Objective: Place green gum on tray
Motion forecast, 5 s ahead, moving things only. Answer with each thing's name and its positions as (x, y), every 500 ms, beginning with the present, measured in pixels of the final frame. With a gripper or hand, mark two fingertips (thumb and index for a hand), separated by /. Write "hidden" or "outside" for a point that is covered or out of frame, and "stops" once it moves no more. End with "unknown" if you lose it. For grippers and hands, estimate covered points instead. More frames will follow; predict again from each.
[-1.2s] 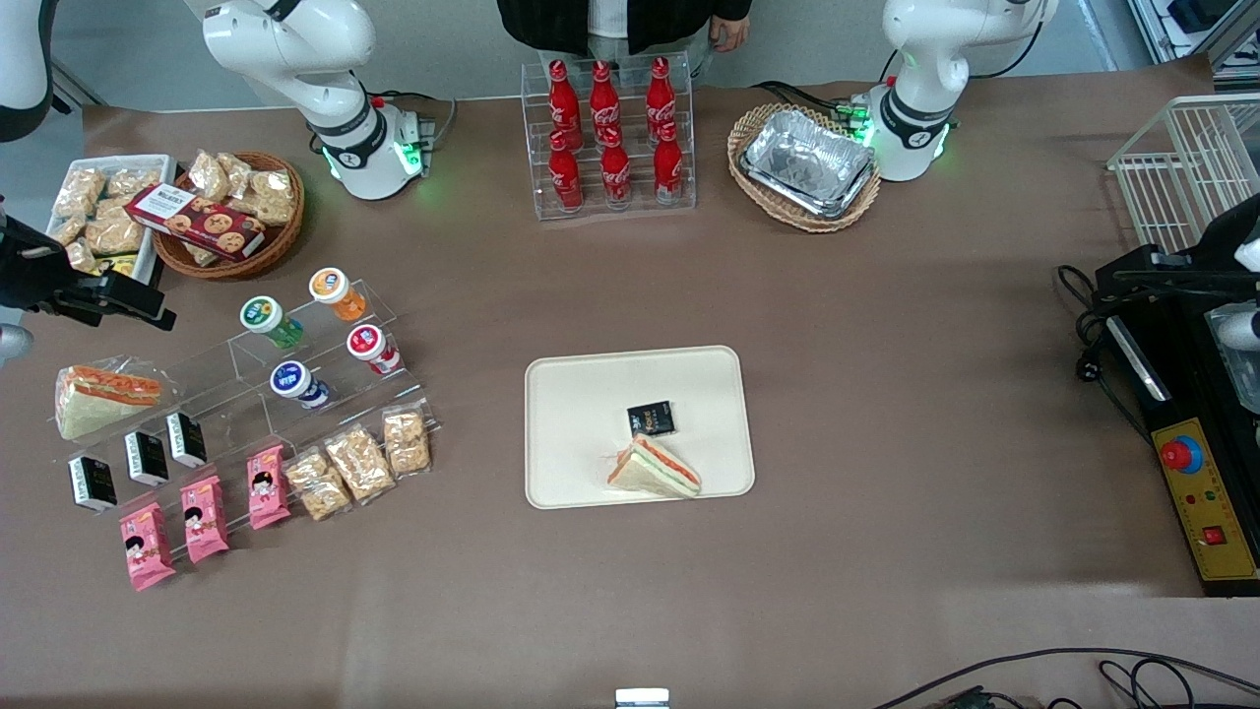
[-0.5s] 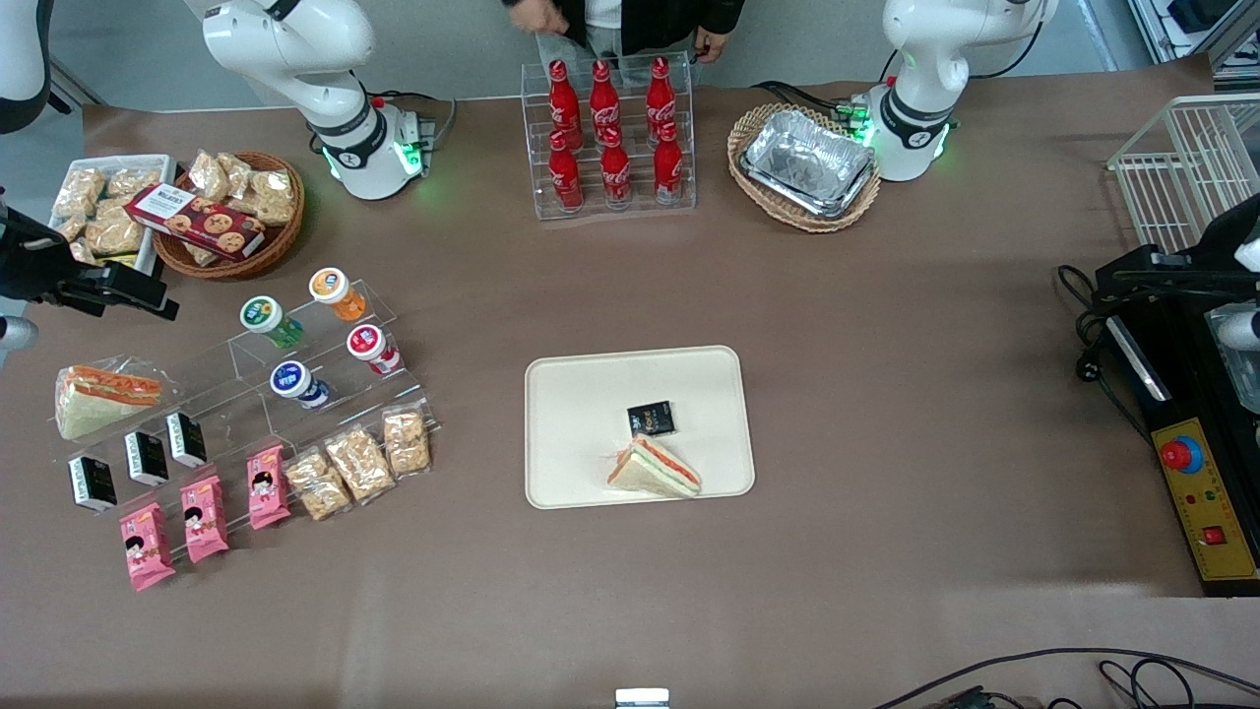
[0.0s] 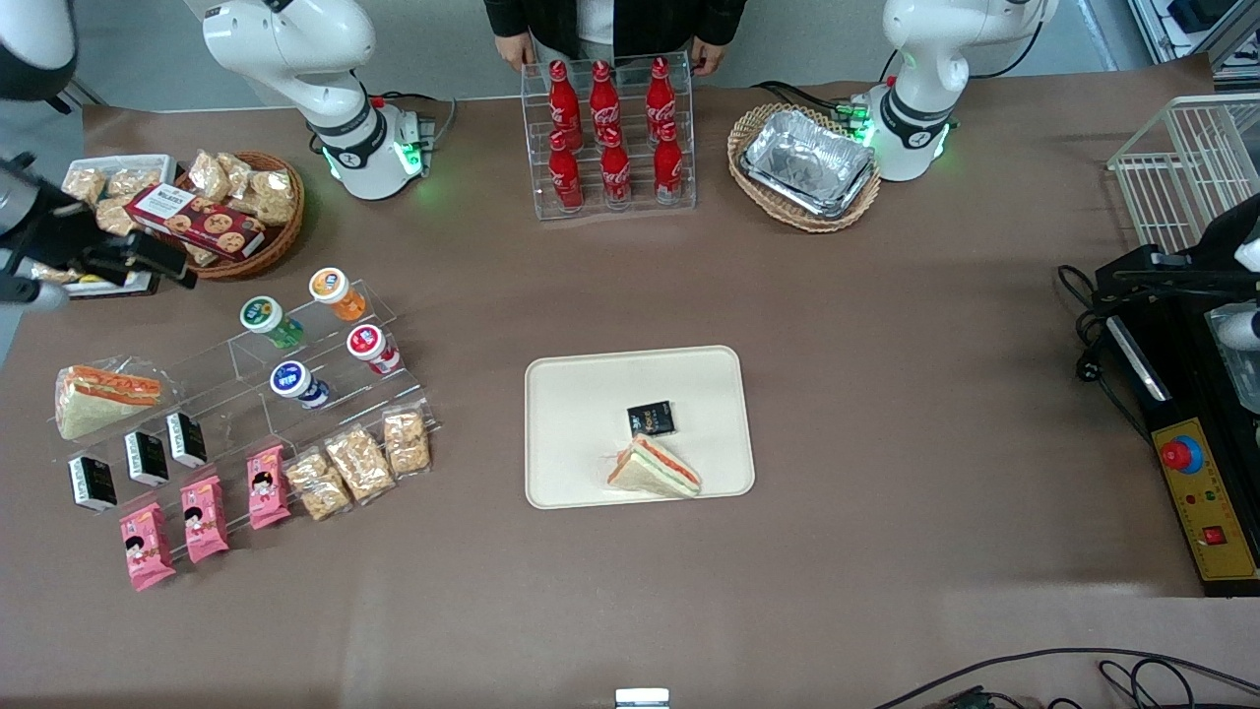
green gum bottle: (270, 321) (270, 321) (270, 321) (270, 321) (270, 321) (270, 321) (270, 321) (262, 305) (249, 280) (354, 257) (514, 282)
hand on the left: (530, 61)/(522, 71) (533, 69)/(526, 79) (530, 64)/(522, 74) (536, 56)/(529, 68) (538, 56)/(530, 68) (538, 60)/(530, 71) (563, 62)/(554, 74) outside outside outside outside
hand on the right: (693, 61)/(699, 73) (693, 73)/(699, 85) (693, 73)/(699, 85) (691, 66)/(697, 77) (694, 60)/(700, 71) (694, 49)/(700, 59) (696, 18)/(704, 27) (718, 4)/(727, 12) (750, 4)/(759, 12) (748, 18)/(757, 31) (718, 38)/(730, 48)
gripper: (131, 279)/(194, 281) (175, 237)/(236, 236) (189, 251)/(248, 251) (223, 296)/(278, 298) (236, 308)/(289, 310) (247, 310)/(294, 312) (259, 314)/(291, 316) (223, 297)/(258, 297) (184, 255)/(223, 253) (338, 228)/(377, 231) (503, 260)/(539, 263)

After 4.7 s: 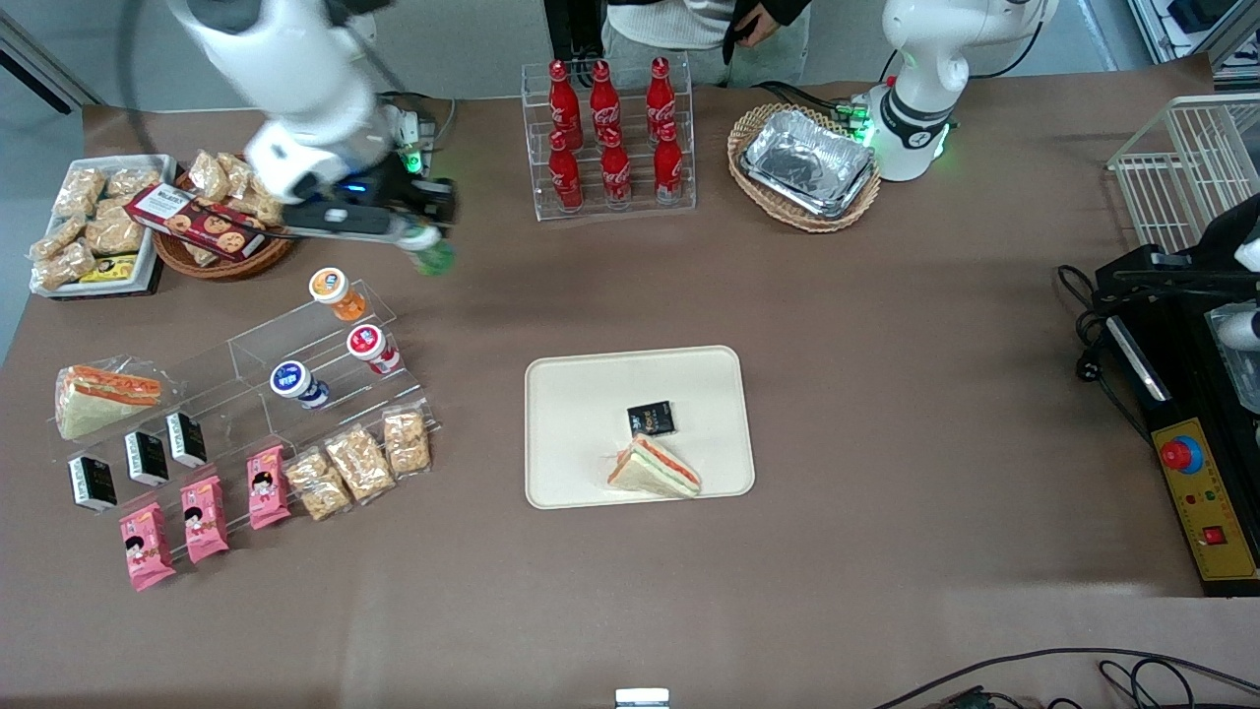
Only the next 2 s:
green gum bottle: (425, 248) (563, 302) (569, 330) (575, 358) (579, 374)
hand on the right: (738, 28)/(748, 43) (706, 43)/(720, 51) (699, 46)/(712, 54) (691, 48)/(704, 56) (687, 49)/(699, 57)
gripper: (408, 227)/(447, 231) (545, 280)/(579, 284) (573, 338)/(603, 341) (568, 362)/(601, 366) (546, 366)/(595, 373)

